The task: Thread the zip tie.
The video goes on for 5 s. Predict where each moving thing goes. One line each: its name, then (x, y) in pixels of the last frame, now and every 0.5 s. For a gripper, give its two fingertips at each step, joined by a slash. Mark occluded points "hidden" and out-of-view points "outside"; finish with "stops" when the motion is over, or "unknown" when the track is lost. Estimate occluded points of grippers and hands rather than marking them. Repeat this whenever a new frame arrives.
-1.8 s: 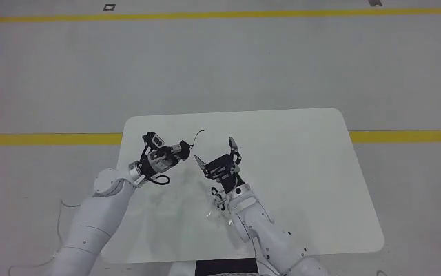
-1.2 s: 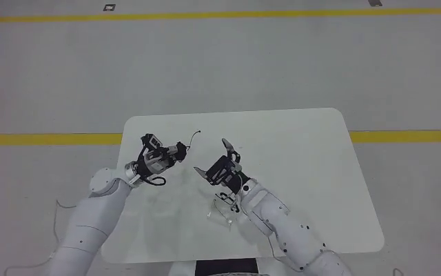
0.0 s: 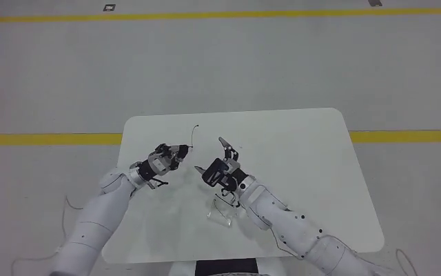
robot's right gripper: (199, 170)/(226, 136) (199, 168)/(227, 135) (197, 167)/(226, 134) (194, 164)/(216, 137) (197, 153)/(205, 144) (196, 152)/(203, 143) (196, 150)/(201, 143) (196, 150)/(201, 143) (198, 148)/(203, 142) (201, 144)/(202, 143) (206, 143)/(207, 142)

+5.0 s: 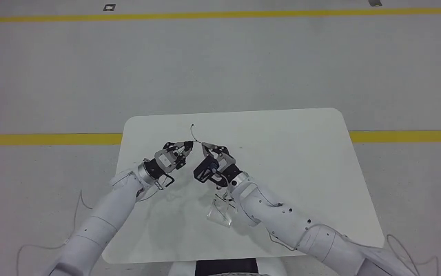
thin black cord: (194, 137) (198, 140) (204, 141) (207, 141) (207, 144) (205, 149) stops
robot's right gripper: (206, 143)/(207, 142) (212, 142)/(212, 142) (220, 140)/(220, 140) (223, 139)/(224, 139) (226, 139)/(226, 138) (224, 144)/(230, 139) (206, 167)/(232, 136) (202, 157)/(214, 141) (205, 149)/(208, 145) stops

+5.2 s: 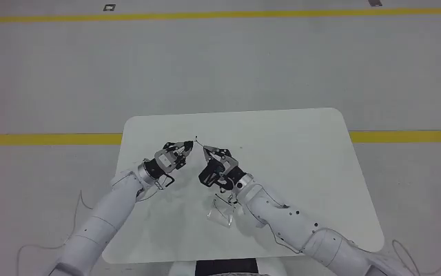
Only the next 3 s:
robot's right gripper: (207, 147)/(208, 146) (208, 147)/(208, 147) (213, 146)/(213, 146) (220, 149)/(235, 136) (236, 150)/(272, 126) (238, 148)/(276, 126) (238, 150)/(277, 127)

